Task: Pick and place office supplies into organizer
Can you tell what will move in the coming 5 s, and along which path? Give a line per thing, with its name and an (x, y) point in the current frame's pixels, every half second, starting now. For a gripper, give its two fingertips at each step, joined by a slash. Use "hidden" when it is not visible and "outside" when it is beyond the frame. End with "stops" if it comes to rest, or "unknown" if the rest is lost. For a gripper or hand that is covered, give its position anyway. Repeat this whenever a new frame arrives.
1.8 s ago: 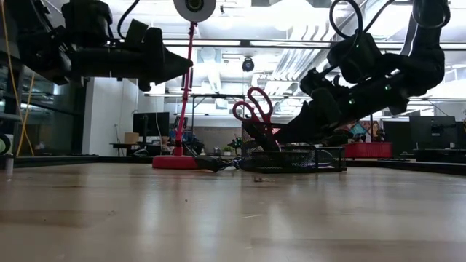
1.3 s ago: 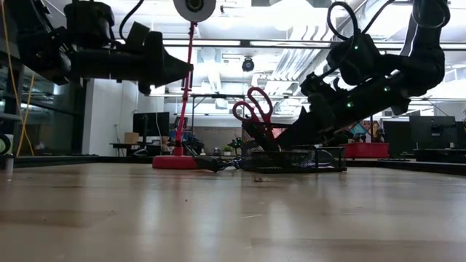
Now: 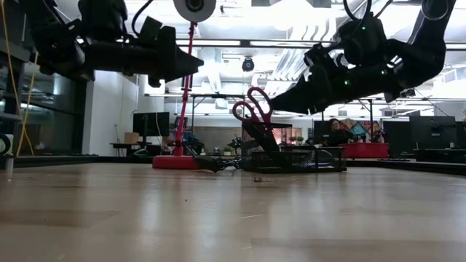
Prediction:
robot's left gripper: (198, 69)/(203, 64) (199, 72)/(204, 67) (199, 71)/(204, 67) (199, 72)/(204, 67) (199, 75)/(204, 70) (199, 76)/(204, 72) (199, 81)/(204, 76) (201, 82)/(204, 76) stops
robot's right gripper: (268, 105)/(270, 108) (268, 104)/(270, 109) (274, 112)/(273, 119) (275, 112)/(276, 118) (278, 122)/(281, 128) (263, 154)/(266, 157) (243, 159)/(248, 160) (253, 184)/(259, 183) (257, 190)/(260, 188) (248, 176)/(248, 176) (235, 132)/(236, 133)

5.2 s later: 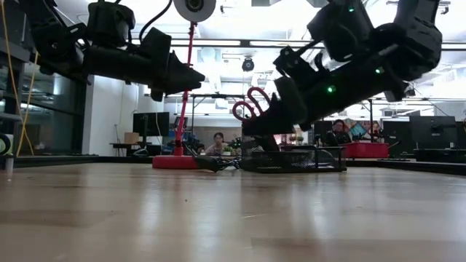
robot's left gripper: (201, 85)/(204, 79) (201, 86)/(204, 81) (201, 86)/(204, 81) (201, 84)/(205, 78) (201, 84)/(204, 78) (198, 66)/(194, 57) (187, 54)/(189, 51) (174, 59)/(179, 55) (176, 57)/(180, 53) (181, 63)/(183, 57) (190, 59)/(187, 49)
robot's right gripper: (243, 133)/(244, 133) (258, 130)/(260, 131) (266, 141)/(269, 141) (267, 140)/(269, 140) (263, 139)/(270, 139) (257, 139)/(263, 139) (251, 108)/(250, 112) (264, 102)/(263, 104) (265, 103)/(264, 105) (255, 81)/(253, 86) (245, 53)/(242, 61)

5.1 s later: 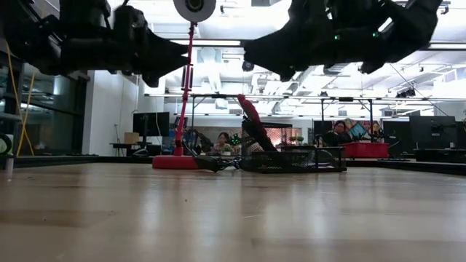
robot's left gripper: (191, 60)/(188, 51) (187, 88)/(187, 82) (183, 102)/(183, 97) (183, 103)/(182, 97) (183, 103)/(182, 97) (183, 103)/(182, 97) (183, 103)/(182, 97) (187, 90)/(187, 86) (187, 90)/(187, 81) (182, 105)/(182, 98) (185, 97)/(185, 90)
robot's right gripper: (244, 50)/(242, 58) (245, 52)/(245, 61) (243, 48)/(246, 61) (245, 50)/(249, 63) (244, 36)/(246, 50) outside/(256, 11) (269, 8)/(260, 28) (239, 6)/(235, 23) (195, 122)/(207, 130) (202, 138)/(227, 137) (212, 141)/(243, 137)

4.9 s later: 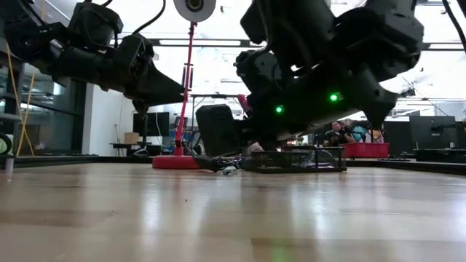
small metal binder clip: (228, 172) (228, 172) (228, 172) hidden hidden (235, 178) stops
robot's right gripper: (214, 140)/(243, 135) (205, 160)/(236, 159) (207, 175)/(235, 173) (209, 180)/(223, 179) (195, 173)/(197, 172) (184, 141)/(185, 141) (190, 138)/(196, 139) outside (269, 61)/(263, 69) (265, 89)/(255, 100) (254, 101)/(241, 112)

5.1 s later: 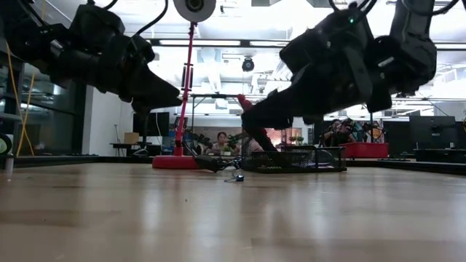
robot's left gripper: (181, 103)/(179, 95) (184, 94)/(182, 86) (185, 94)/(182, 86) (184, 95)/(182, 86) (184, 95)/(182, 86) (184, 95)/(182, 87) (183, 100)/(180, 92) (182, 103)/(179, 95) stops
robot's right gripper: (253, 107)/(240, 116) (244, 140)/(232, 146) (234, 177)/(227, 179) (237, 191)/(233, 189) (235, 189)/(234, 189) (230, 176)/(229, 176) (216, 145)/(216, 146) (212, 139)/(213, 141) (210, 131)/(210, 134) (216, 118)/(218, 120) (251, 104)/(255, 106)

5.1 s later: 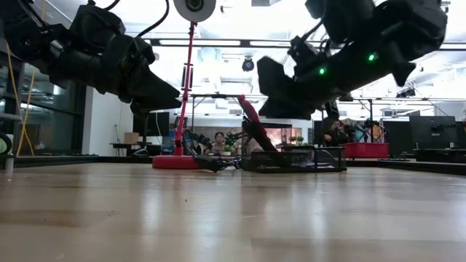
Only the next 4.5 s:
robot's left gripper: (181, 105)/(179, 96) (180, 106)/(178, 98) (180, 106)/(178, 97) (180, 105)/(177, 96) (166, 40)/(155, 26) (121, 55)/(116, 43) (107, 69)/(102, 58) (98, 58)/(92, 47) (100, 57)/(98, 47) (100, 55)/(96, 44)
robot's right gripper: (258, 111)/(263, 113) (268, 137)/(272, 138) (271, 144)/(280, 145) (237, 114)/(252, 118) outside/(260, 13) outside outside/(334, 17) (350, 47)/(336, 60) (370, 33)/(354, 46) (377, 37)/(361, 55)

